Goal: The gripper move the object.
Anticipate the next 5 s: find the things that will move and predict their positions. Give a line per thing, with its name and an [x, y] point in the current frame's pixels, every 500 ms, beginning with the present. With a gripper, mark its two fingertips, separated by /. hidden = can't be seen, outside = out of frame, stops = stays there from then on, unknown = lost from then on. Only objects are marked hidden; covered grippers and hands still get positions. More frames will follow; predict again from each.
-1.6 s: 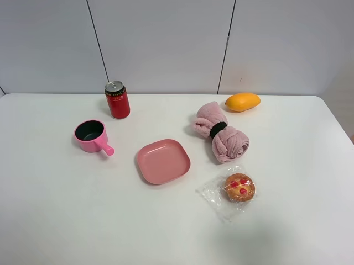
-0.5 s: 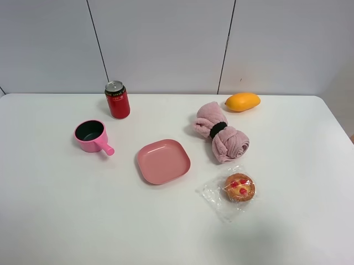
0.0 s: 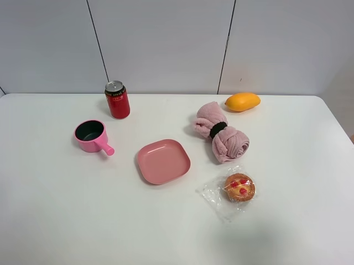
black robot gripper: outside outside [68, 69]/[22, 82] [109, 73]/[62, 86] [178, 80]/[129, 92] [213, 95]/[166, 106] [229, 108]/[189, 121] [242, 120]/[202, 132] [240, 126]/[200, 134] [241, 127]/[203, 138] [243, 126]/[206, 140]

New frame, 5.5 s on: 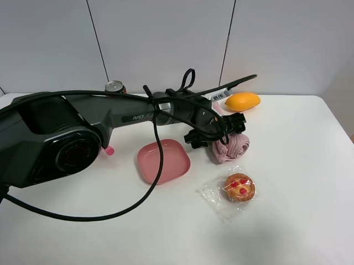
rolled pink towel with black band: [223, 132] [225, 128] [241, 100] [220, 87] [164, 37] [79, 58] [35, 109] [63, 153] [66, 171] [71, 181] [71, 191]
black robot gripper: [240, 132]/[205, 145] [230, 126]/[216, 134] [249, 103]/[233, 103] [228, 93]/[211, 81] [173, 46]/[153, 29] [89, 67]/[65, 54] [46, 112]/[20, 112] [70, 149]/[53, 160] [67, 161]/[60, 182] [75, 172]/[68, 193] [77, 180]/[69, 203]

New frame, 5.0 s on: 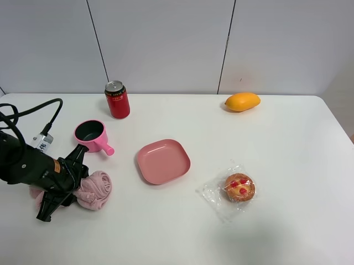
rolled pink towel with black band: [71, 191] [71, 188] [76, 175] [80, 170] [79, 176] [79, 181] stops
black robot gripper: [76, 181]/[69, 202] [89, 169]/[71, 212] [100, 152]/[78, 189] [126, 168]/[81, 178] [128, 169]/[86, 155] [93, 138]/[40, 124] outside outside outside outside outside

